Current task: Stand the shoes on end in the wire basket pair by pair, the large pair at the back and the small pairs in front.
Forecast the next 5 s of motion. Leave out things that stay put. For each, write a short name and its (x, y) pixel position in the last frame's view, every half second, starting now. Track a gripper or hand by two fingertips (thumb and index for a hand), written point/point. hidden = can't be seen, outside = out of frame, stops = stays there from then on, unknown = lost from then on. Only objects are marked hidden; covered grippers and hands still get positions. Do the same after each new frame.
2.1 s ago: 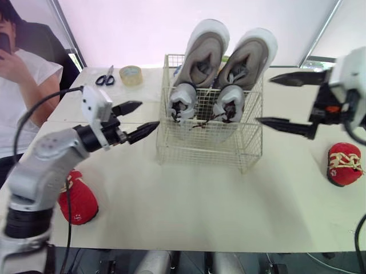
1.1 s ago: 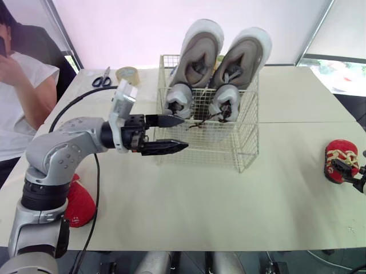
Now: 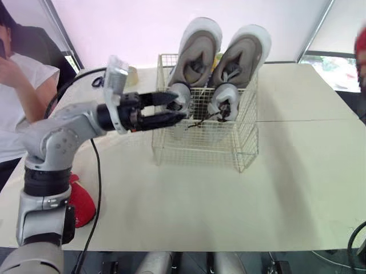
small red shoe with yellow laces: (364, 51) (236, 79) (214, 90) (208, 92) (209, 81) (210, 64) (215, 43) (215, 42) (215, 41) (213, 42) (238, 90)
small red shoe with yellow laces: (71, 197) (69, 200) (69, 200) (69, 200) (69, 200) (69, 200) (68, 200) (67, 201) stops
left gripper: (179, 95)/(186, 115) (171, 70)/(176, 82) (176, 74)/(186, 91) (177, 80)/(187, 89) (175, 75)/(185, 79) (173, 64)/(180, 65) (176, 50)/(183, 47) (177, 50)/(183, 47) (177, 51)/(184, 47) (177, 54)/(184, 52) (161, 92)/(171, 108)
right gripper: outside (257, 79)/(260, 92) (231, 86)/(236, 97) (225, 87)/(230, 99) (246, 65)/(241, 93) (262, 61)/(256, 74) (242, 38)/(237, 57) (235, 37)/(233, 53) (228, 35)/(229, 48) (222, 38)/(225, 49) (241, 95)/(249, 87)

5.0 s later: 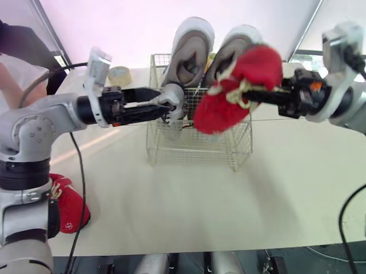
small red shoe with yellow laces: (238, 90) (234, 127) (229, 130) (230, 131) (235, 135) (241, 136) (239, 136) (240, 136) (242, 136) (243, 136) (246, 136)
small red shoe with yellow laces: (65, 202) (65, 202) (65, 202) (65, 202) (62, 204) (69, 199) (67, 201) (65, 196) (83, 124) (150, 90) (180, 104)
left gripper: (161, 92)/(171, 108) (156, 94)/(166, 111) (159, 95)/(169, 113) (160, 99)/(170, 117) (108, 109)/(124, 124) (33, 176)/(38, 176) (49, 177)/(54, 179) (54, 179)/(58, 186) (69, 111)/(78, 125) (144, 58)/(146, 104) (172, 71)/(176, 87)
right gripper: (241, 95)/(249, 87) (234, 131)/(238, 116) (228, 145)/(234, 119) (239, 143)/(247, 111) (253, 104)/(258, 59) (209, 157)/(192, 118) (215, 156)/(199, 116) (219, 153)/(207, 111) (220, 150)/(211, 108) (226, 144)/(218, 104) (228, 146)/(224, 105)
person's hand: outside outside outside outside outside outside outside (8, 63)/(0, 62) outside outside (6, 54)/(0, 55)

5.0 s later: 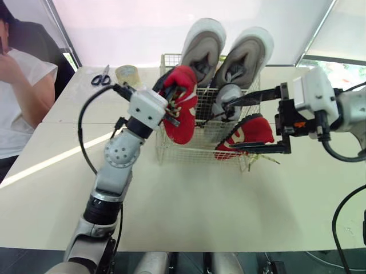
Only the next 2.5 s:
small red shoe with yellow laces: (180, 104) (185, 118) (190, 129) (183, 131) (175, 133) (178, 132)
left gripper: (172, 71)/(176, 87) (176, 94)/(180, 110) (181, 110)/(189, 131) (166, 114)/(182, 139) (150, 124)/(167, 146) (133, 131)/(144, 151)
right gripper: (228, 146)/(224, 105) (230, 148)/(227, 107) (230, 146)/(229, 105) (230, 143)/(230, 102) (229, 142)/(229, 101) (243, 140)/(246, 101)
person's hand: (6, 54)/(0, 55) (14, 52)/(0, 48) (18, 52)/(0, 46) (15, 52)/(0, 48) (10, 54)/(0, 52) (7, 55)/(0, 54)

